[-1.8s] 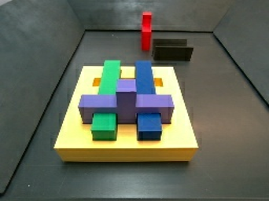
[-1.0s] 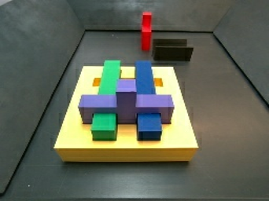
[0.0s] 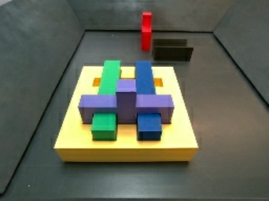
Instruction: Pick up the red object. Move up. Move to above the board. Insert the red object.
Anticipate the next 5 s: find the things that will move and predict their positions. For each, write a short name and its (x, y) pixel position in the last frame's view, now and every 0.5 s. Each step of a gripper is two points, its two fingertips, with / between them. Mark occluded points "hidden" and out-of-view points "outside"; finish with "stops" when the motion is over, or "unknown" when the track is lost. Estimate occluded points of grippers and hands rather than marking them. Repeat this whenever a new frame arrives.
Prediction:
red three-pronged block: (146, 31) (146, 31) (146, 31) (146, 31) (146, 31) (146, 31) (146, 31) (146, 31) (146, 31) (147, 32) (147, 26)
robot gripper: outside outside (160, 8)/(155, 1) (156, 13)/(150, 5) (151, 21)/(147, 12) (149, 24)/(146, 16) (147, 25)/(145, 17) (146, 25)/(145, 19) (146, 24)/(145, 20) (146, 24)/(146, 20) (147, 19)/(146, 14)

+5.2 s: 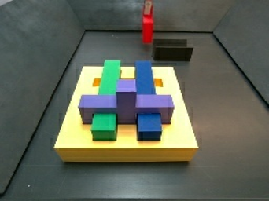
red three-pronged block: (148, 21) (149, 2) hidden hidden hidden hidden (152, 0) (141, 13) (130, 25) (124, 37) (127, 47)
robot gripper: (147, 15)/(146, 10) outside outside outside outside outside outside outside outside (135, 25)/(111, 25) (137, 37)/(115, 37)

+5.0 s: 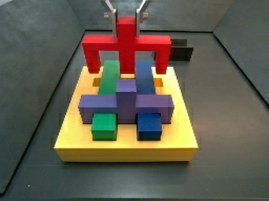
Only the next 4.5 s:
red three-pronged block: (127, 47) (124, 52) (126, 52) (129, 50) (127, 57) (126, 60) (126, 63) (127, 64) (129, 66) (128, 72)
robot gripper: (137, 37)/(115, 37) (135, 43)/(113, 43) (137, 43)/(115, 43) (140, 41)/(119, 41) (137, 50)/(116, 50) (137, 53)/(116, 53) (137, 55)/(117, 55) (137, 56)/(118, 56) (139, 58)/(119, 58) (138, 65)/(119, 65)

